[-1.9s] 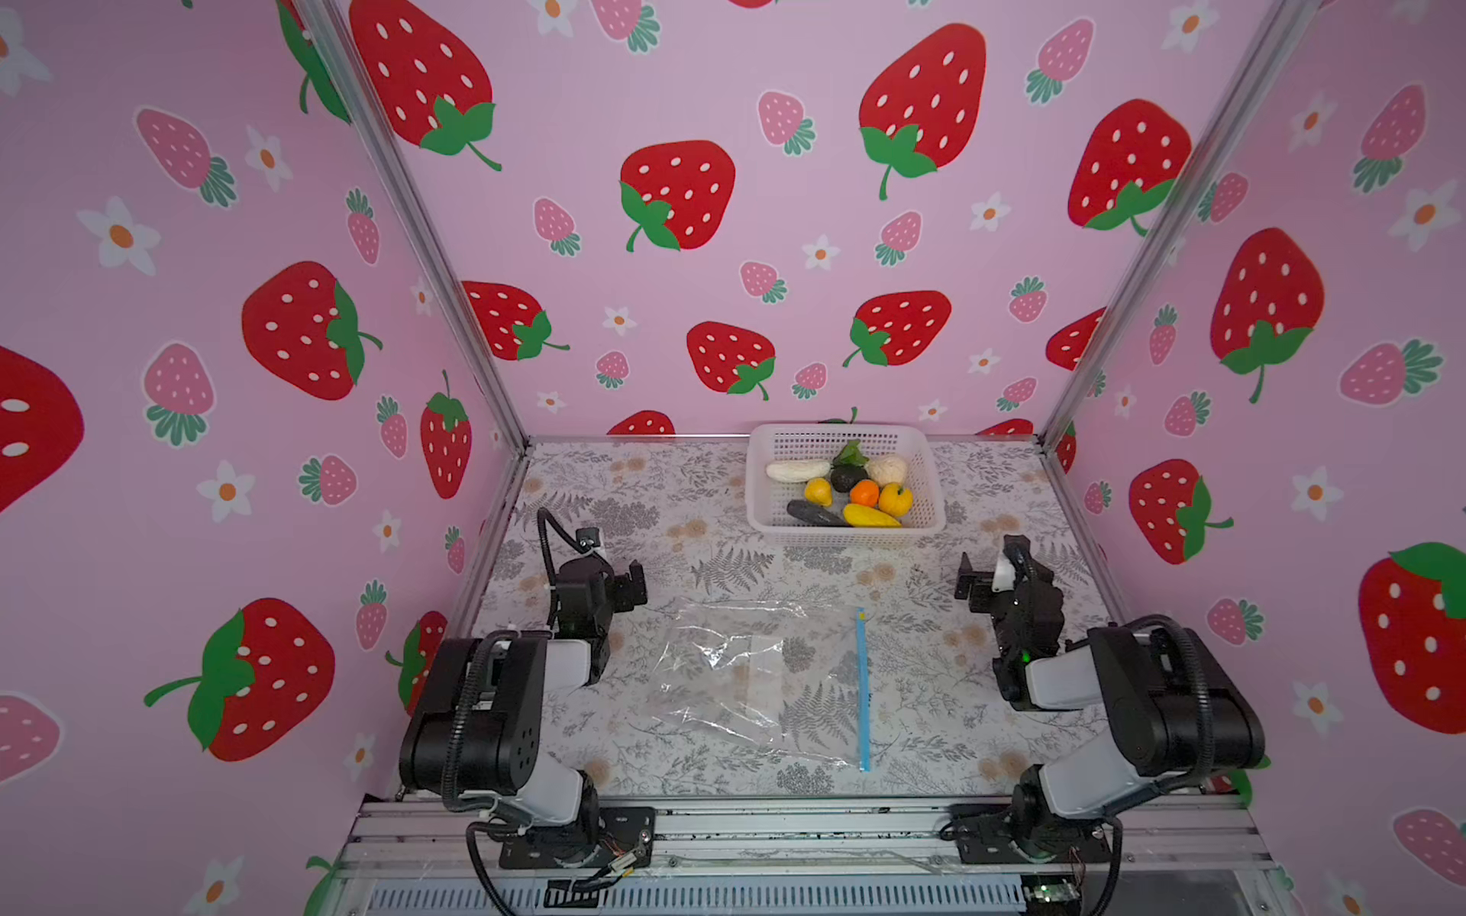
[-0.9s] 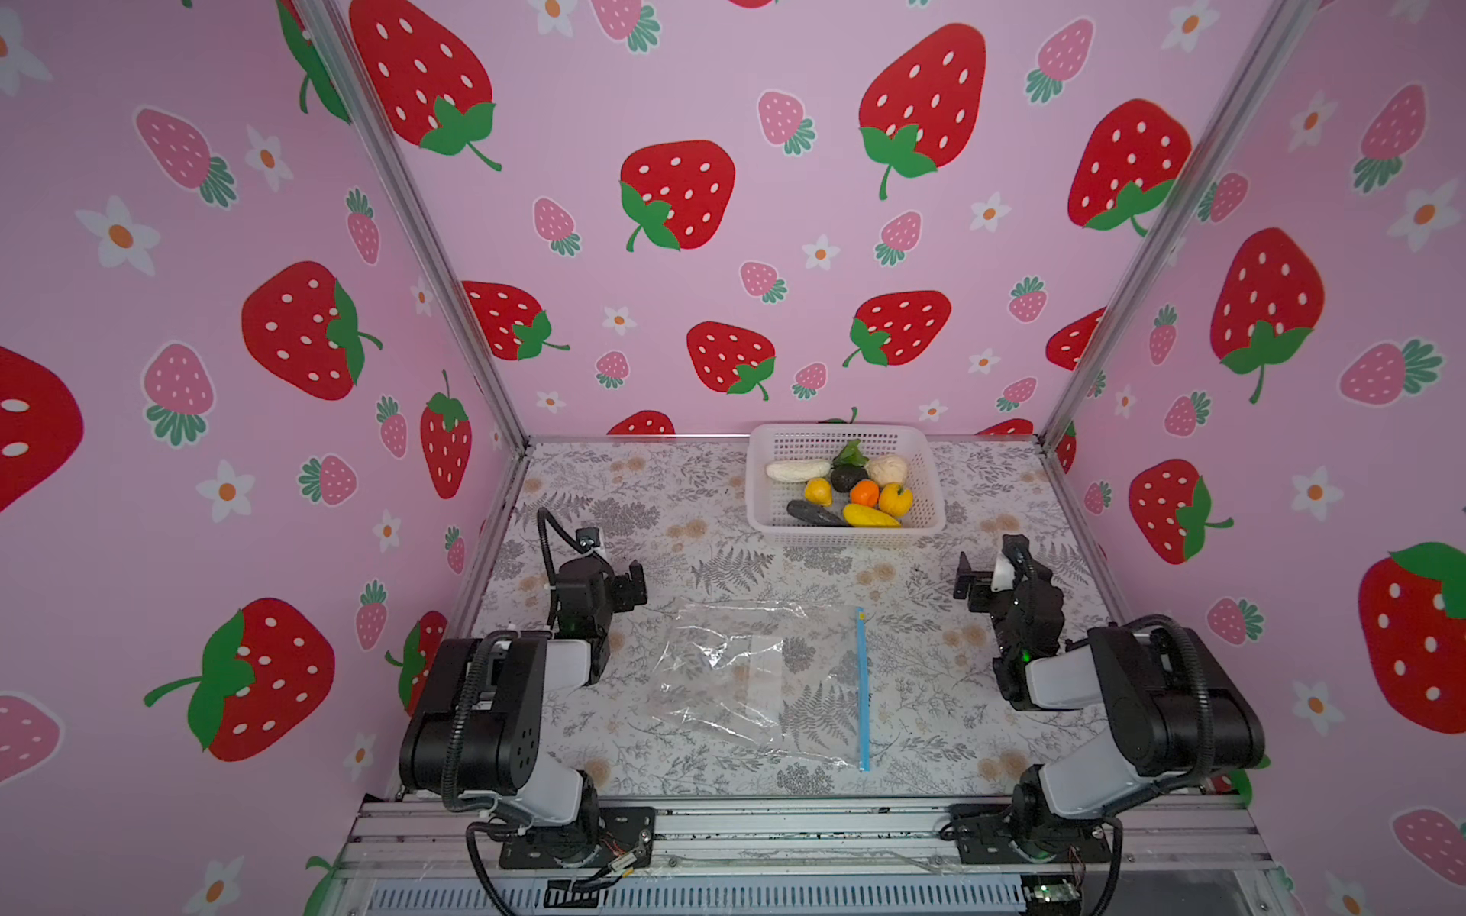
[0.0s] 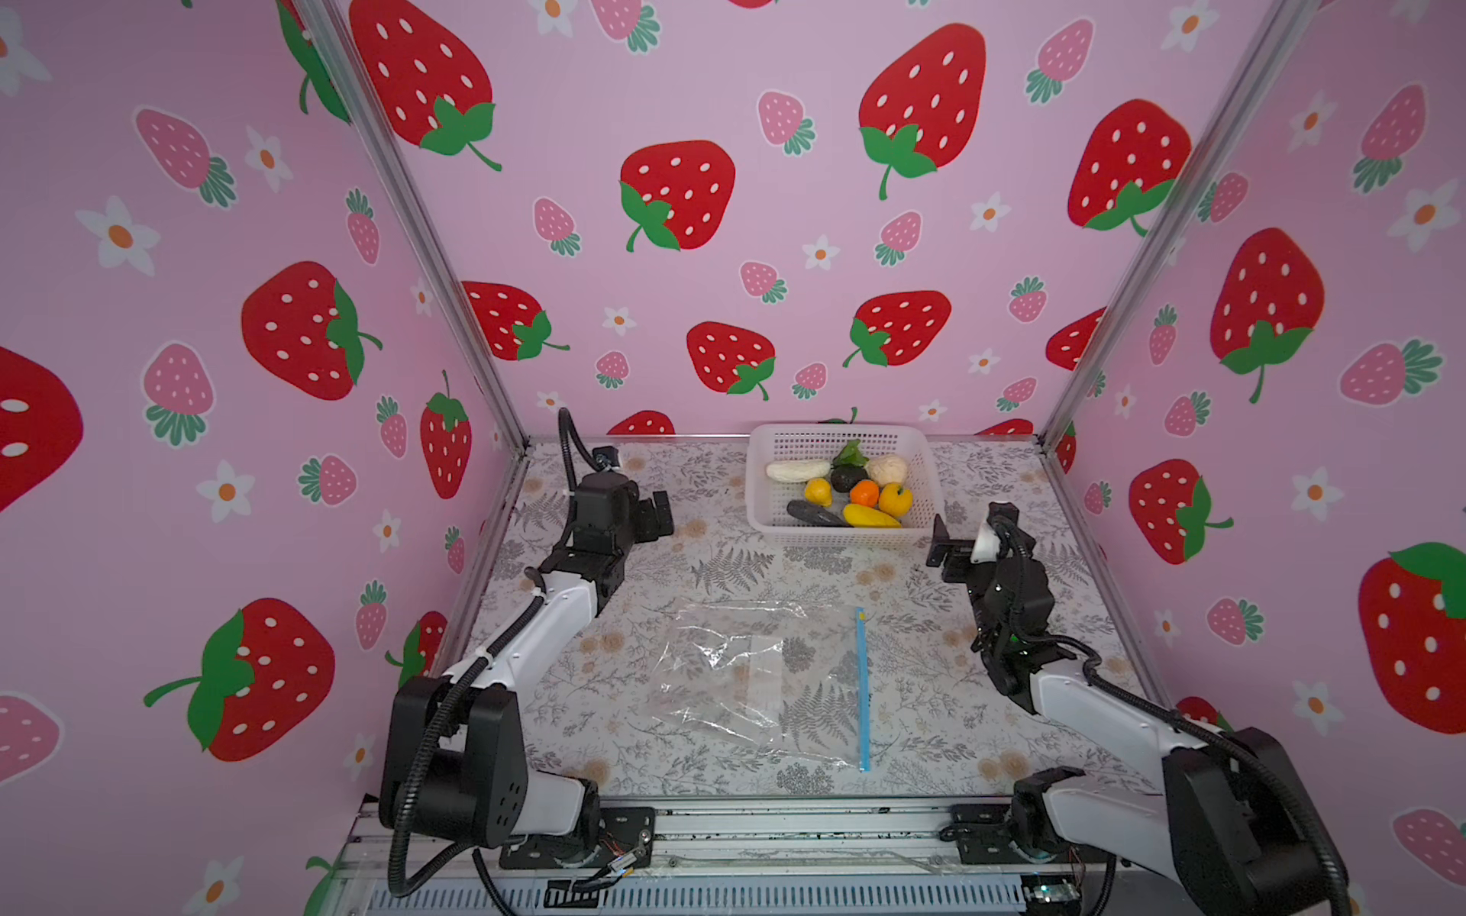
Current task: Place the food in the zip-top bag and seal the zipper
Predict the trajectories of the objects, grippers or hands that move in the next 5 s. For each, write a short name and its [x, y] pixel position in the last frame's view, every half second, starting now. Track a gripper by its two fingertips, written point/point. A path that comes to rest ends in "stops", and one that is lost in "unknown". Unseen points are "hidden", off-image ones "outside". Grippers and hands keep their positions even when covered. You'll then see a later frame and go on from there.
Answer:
white plastic basket: [843, 481] [843, 481] [843, 481] [846, 480] [859, 475] [878, 465] [893, 463] stops
small yellow pear: [818, 492] [818, 492] [818, 492] [820, 491] [833, 486] [849, 478] [863, 474] stops
orange fruit: [864, 492] [864, 492] [864, 492] [866, 491] [879, 486] [895, 478] [909, 474] stops
white radish with green leaves: [811, 467] [811, 467] [811, 467] [813, 467] [827, 463] [844, 455] [857, 452] stops
long dark cucumber: [813, 513] [813, 513] [813, 513] [816, 512] [831, 507] [847, 499] [863, 495] stops
long yellow vegetable: [871, 518] [871, 518] [871, 518] [873, 516] [888, 510] [904, 501] [916, 496] stops
yellow bell pepper: [896, 499] [896, 499] [896, 499] [898, 498] [909, 489] [926, 482] [941, 479] stops
round cream vegetable: [886, 469] [886, 469] [886, 469] [888, 468] [898, 462] [915, 455] [928, 452] stops
dark avocado: [847, 476] [847, 476] [847, 476] [850, 475] [861, 470] [876, 464] [891, 459] stops
robot's left gripper: [605, 506]/[660, 498] [708, 497]/[756, 491] [734, 503]/[778, 491] [758, 509]/[798, 496] [778, 506]/[816, 493] [801, 492]/[838, 479] [815, 483]/[851, 470] [808, 485]/[845, 473] [780, 560]/[817, 558] [754, 650]/[789, 646] [747, 664]/[778, 657]
robot's right gripper: [939, 516]/[998, 520] [885, 543]/[931, 549] [860, 542]/[902, 547] [851, 534]/[891, 538] [852, 526]/[891, 532] [865, 516]/[904, 525] [869, 520]/[909, 529] [871, 529]/[908, 538] [875, 605]/[897, 613] [867, 657]/[883, 662] [861, 688]/[872, 692]

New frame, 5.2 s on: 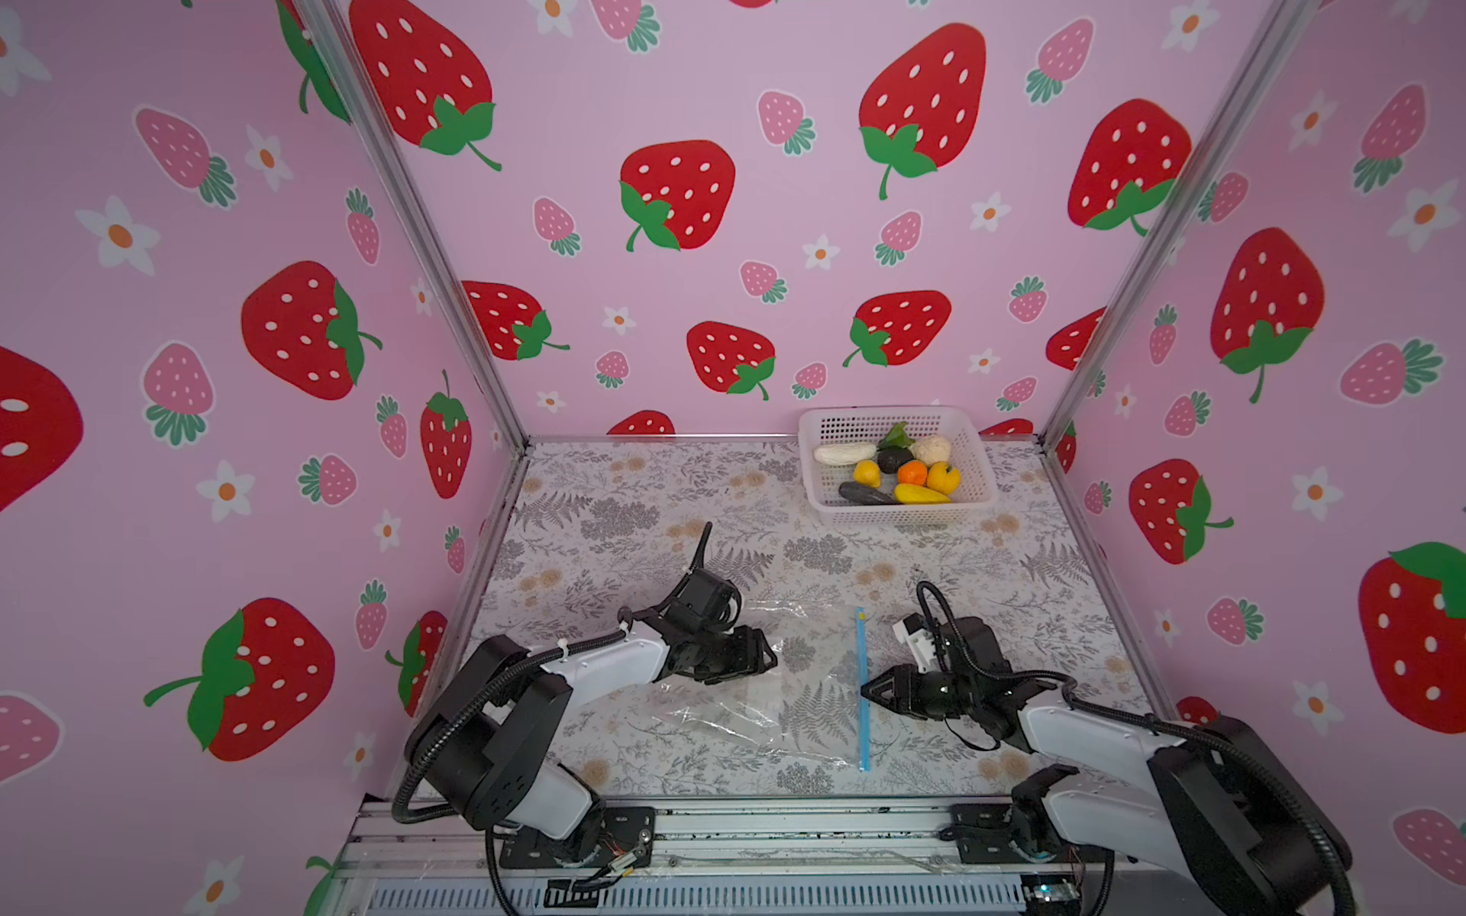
clear zip-top bag with blue zipper: [758, 682] [757, 681] [755, 665] [749, 649] [742, 638] [738, 631] [738, 629] [735, 627] stops
robot's left gripper: [745, 670]/[776, 662] [746, 669]/[777, 662] [749, 671]/[780, 663] [775, 643]/[808, 642] [791, 633]/[826, 639] [799, 624]/[827, 632] [815, 630]/[824, 633] [800, 632]/[801, 632] [795, 609]/[796, 609] [782, 604]/[784, 604] [781, 602]/[782, 602]
robot's right gripper: [857, 691]/[867, 695] [853, 694]/[854, 695] [844, 681]/[844, 681] [829, 646]/[830, 646] [817, 647]/[817, 647] [813, 649]/[813, 649] [810, 654]/[810, 654] [813, 636]/[821, 624] [818, 609]/[836, 606] [808, 596]/[829, 592] [784, 590]/[809, 589]

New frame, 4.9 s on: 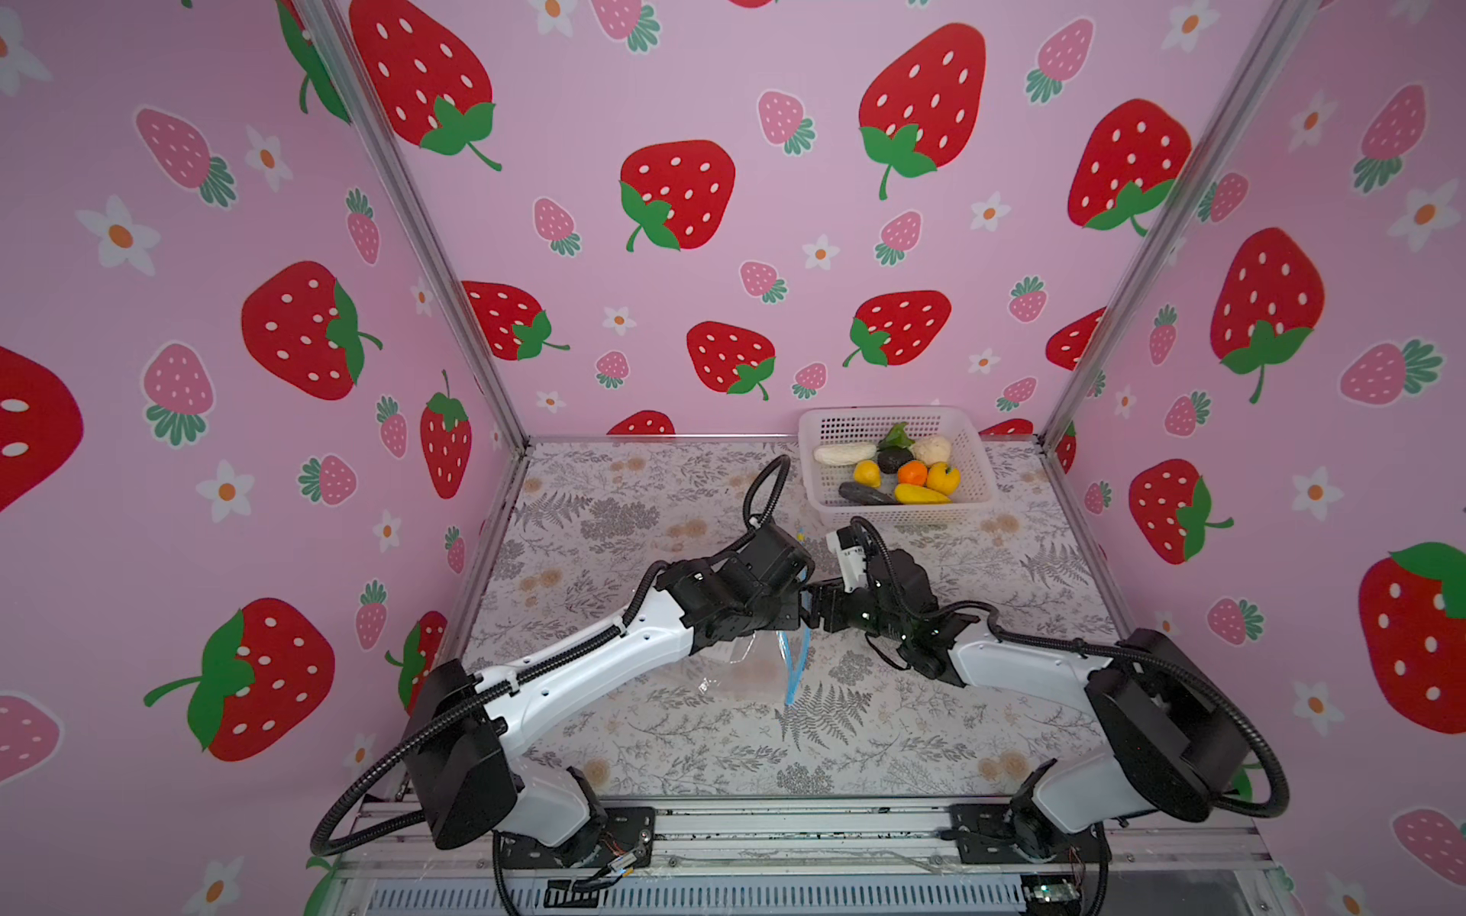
white plastic basket: [896, 463] [896, 463] [896, 463] [896, 463] [896, 463] [896, 463] [896, 463] [896, 466] [895, 475] [894, 488] [898, 492]
clear zip-top bag with blue zipper: [726, 625] [728, 614] [730, 612] [728, 611] [710, 611] stops
small yellow pear: [866, 474] [866, 474] [866, 474] [866, 474] [866, 474] [866, 474] [866, 474] [866, 476] [865, 487] [864, 504] [866, 506]
white radish with green leaves: [859, 451] [859, 451] [859, 451] [859, 451] [859, 451] [859, 451] [859, 451] [857, 454] [855, 465] [852, 481] [852, 483]
long dark cucumber: [866, 495] [866, 495] [866, 495] [866, 495] [866, 495] [866, 495] [866, 495] [866, 496] [868, 509] [873, 530] [875, 534]
long yellow vegetable: [919, 495] [919, 495] [919, 495] [919, 495] [919, 495] hidden [919, 495] [922, 496] [923, 499] hidden [932, 527]
dark avocado: [893, 458] [893, 458] [893, 458] [893, 458] [893, 458] [893, 458] [893, 458] hidden hidden hidden [889, 488]
robot's left gripper: [781, 602]/[782, 602] [778, 597]/[779, 597] [785, 598]/[785, 598] [778, 599]/[779, 599] [766, 597]/[767, 597] [755, 582]/[756, 582] [753, 578]/[754, 578] [759, 579]/[759, 579] stops
robot's right gripper: [783, 590]/[807, 587] [784, 580]/[811, 580] [763, 590]/[801, 586] [783, 578]/[819, 580] [783, 588]/[818, 582] [854, 480]/[886, 482] [884, 454]/[915, 455] [883, 488]/[912, 487] [879, 500]/[908, 498] [869, 533]/[898, 529] [922, 486]/[952, 489]

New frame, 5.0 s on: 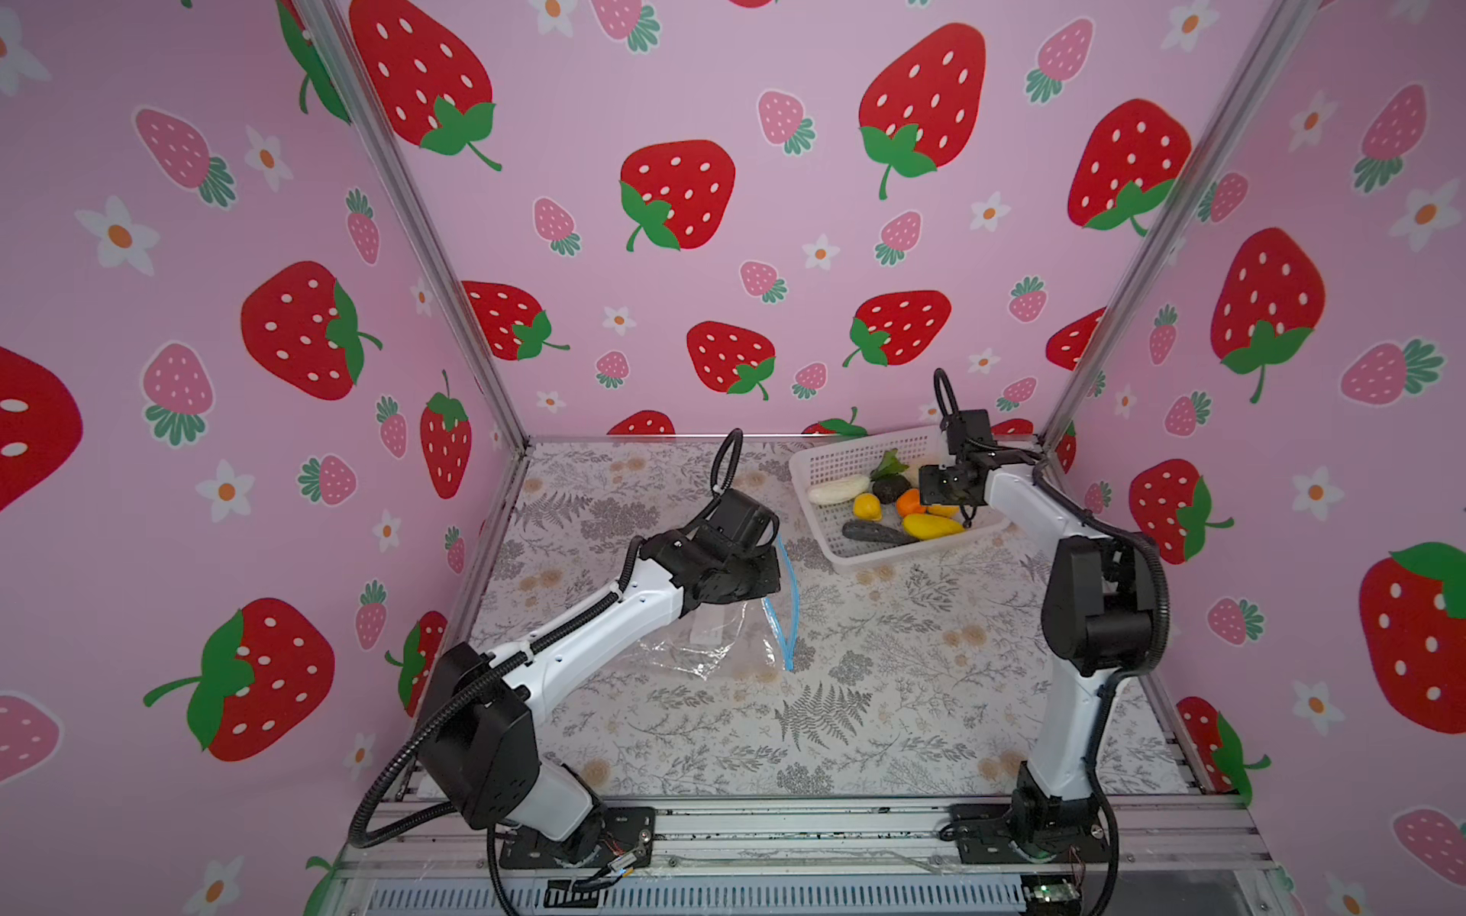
clear zip-top bag with blue zipper: [710, 605] [712, 605] [718, 604] [728, 603] [735, 602] stops
small yellow pear: [866, 506] [868, 507] [873, 511] [880, 518] [886, 524] [886, 524] [888, 523] [893, 506] [886, 523] [850, 569] [825, 598]
orange fruit: [912, 502] [913, 503] [917, 510] [925, 522] [933, 532] [936, 535] [937, 536] [937, 533] hidden [937, 531] [937, 531]
white radish with green leaves: [852, 483] [854, 484] [860, 488] [870, 494] stops
long yellow vegetable: [932, 527] [933, 528] [937, 533] [946, 543] [953, 552] [953, 552] [953, 552] [953, 552] hidden hidden [953, 552]
yellow bell pepper: [944, 502] [946, 502] [948, 504] hidden hidden hidden hidden [974, 538] hidden [974, 538] [974, 538]
round cream vegetable: [925, 472] [927, 473] [930, 476] hidden hidden hidden hidden hidden hidden [957, 502] [957, 502]
dark avocado: [889, 488] [890, 489] [893, 490] hidden hidden hidden hidden hidden hidden [919, 506] [919, 506]
robot's left gripper: [766, 578]/[767, 578] [769, 578]/[770, 578] [775, 581]/[776, 581] [782, 583]/[783, 583] [792, 578]/[793, 578] [792, 579]/[793, 579] [791, 580]/[792, 579] [793, 580]/[794, 579] [799, 572]/[799, 572] stops
robot's right gripper: [922, 486]/[952, 489] [947, 508]/[978, 512] [961, 526]/[993, 531] [940, 524]/[973, 529] [879, 506]/[910, 506] [868, 511]/[903, 510] [871, 518]/[898, 517] [876, 506]/[901, 506] [878, 507]/[901, 507] [825, 569]/[840, 560] [802, 590]/[816, 582]

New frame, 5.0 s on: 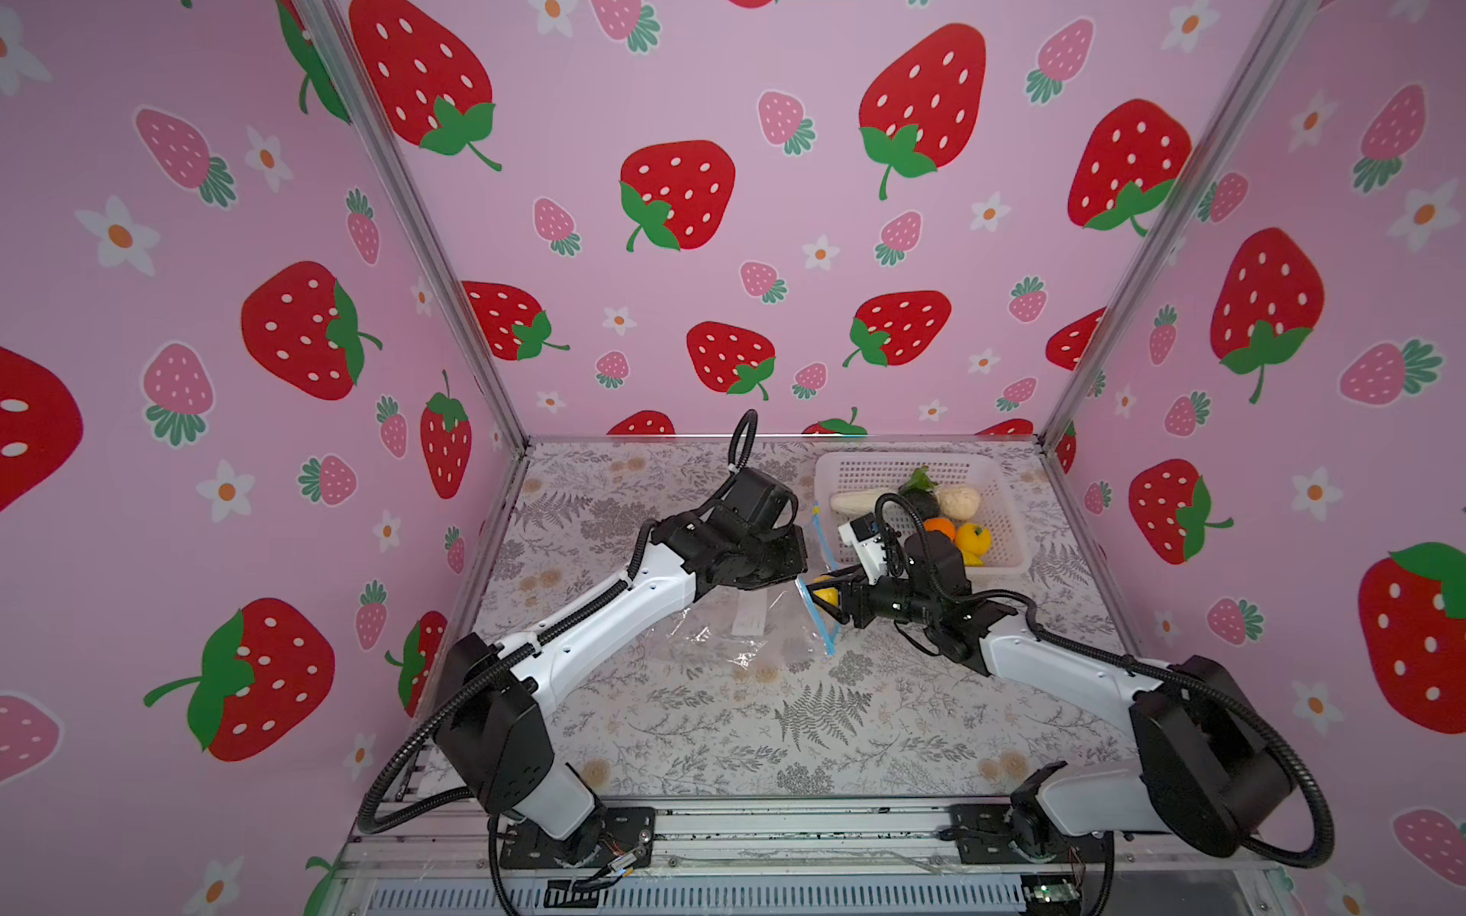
small yellow pear: [825, 598] [779, 613] [704, 643] [689, 648] [690, 645] [692, 643] [689, 643] [692, 641] [696, 639] [703, 624] [696, 625]
orange fruit: [937, 531] [937, 531] hidden hidden hidden hidden hidden hidden [834, 586] [822, 599] [820, 600]
robot's right gripper: [802, 590]/[816, 582] [796, 592]/[815, 581] [813, 571]/[837, 560] [902, 496]/[934, 497] [922, 512]/[953, 513] [911, 525]/[941, 526] [916, 503]/[944, 504] [884, 522]/[912, 518] [809, 578]/[828, 564] [789, 596]/[805, 582] [803, 591]/[818, 577]

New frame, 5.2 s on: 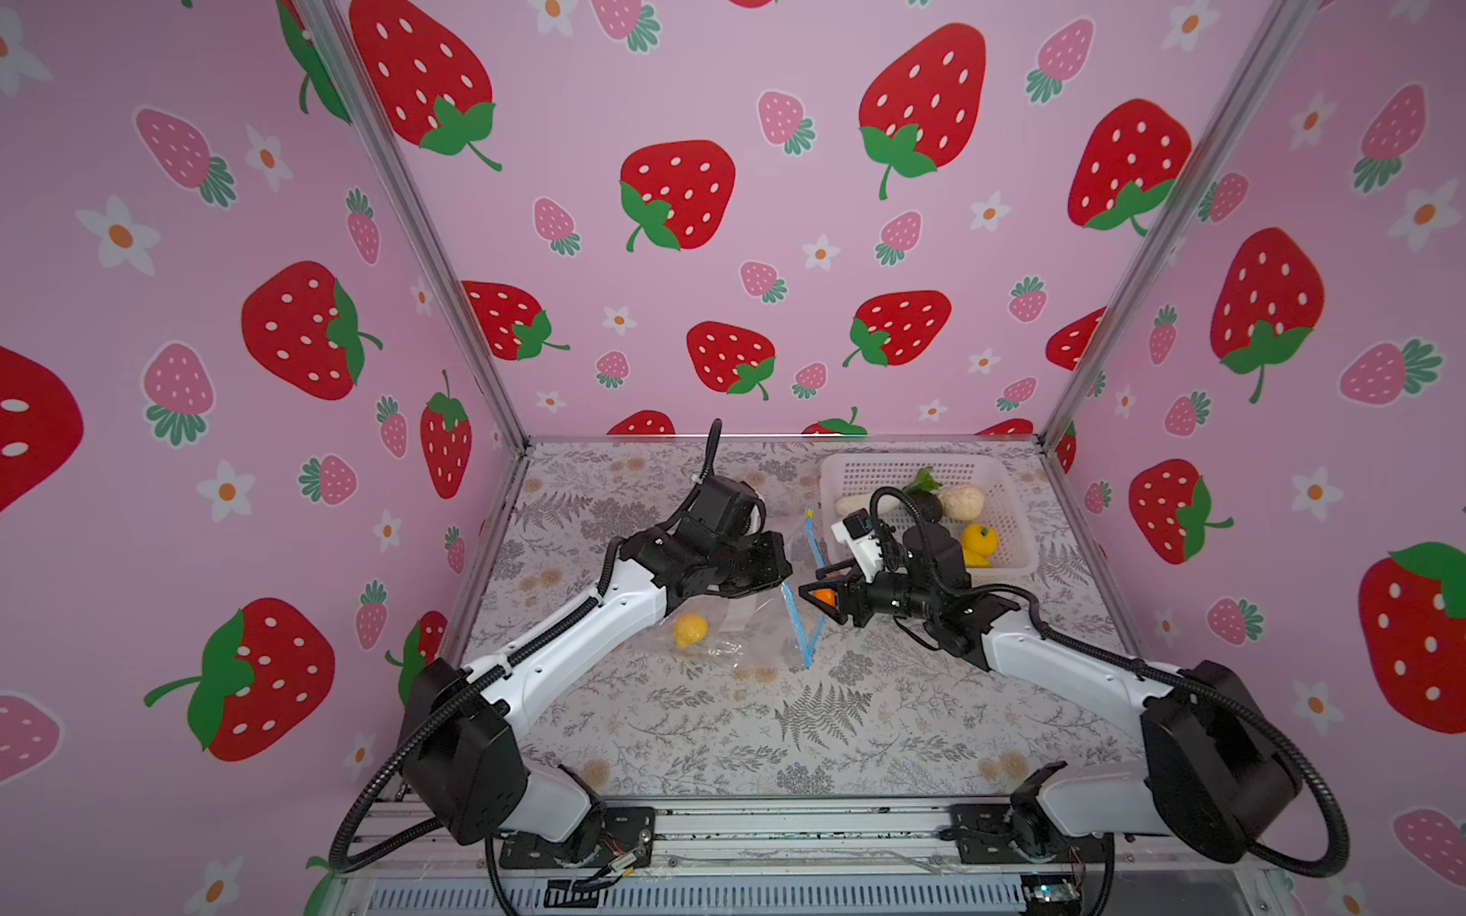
orange fruit: [822, 598] [816, 602] [749, 611] [747, 614] [751, 611] [750, 609] [748, 608] stops
white radish with green leaves: [882, 499] [882, 499] [882, 499] [882, 499] [882, 499] [882, 500] [883, 502] [884, 501] [886, 493] [897, 476] [902, 476]
robot's right gripper: [797, 591]/[812, 578] [790, 595]/[807, 585] [798, 589]/[825, 573] [863, 518]/[891, 518] [876, 485]/[898, 501] [878, 484]/[900, 503] [873, 486]/[897, 506] [877, 488]/[894, 503] [882, 477]/[896, 489] [892, 460]/[905, 470] [905, 456]/[918, 466]

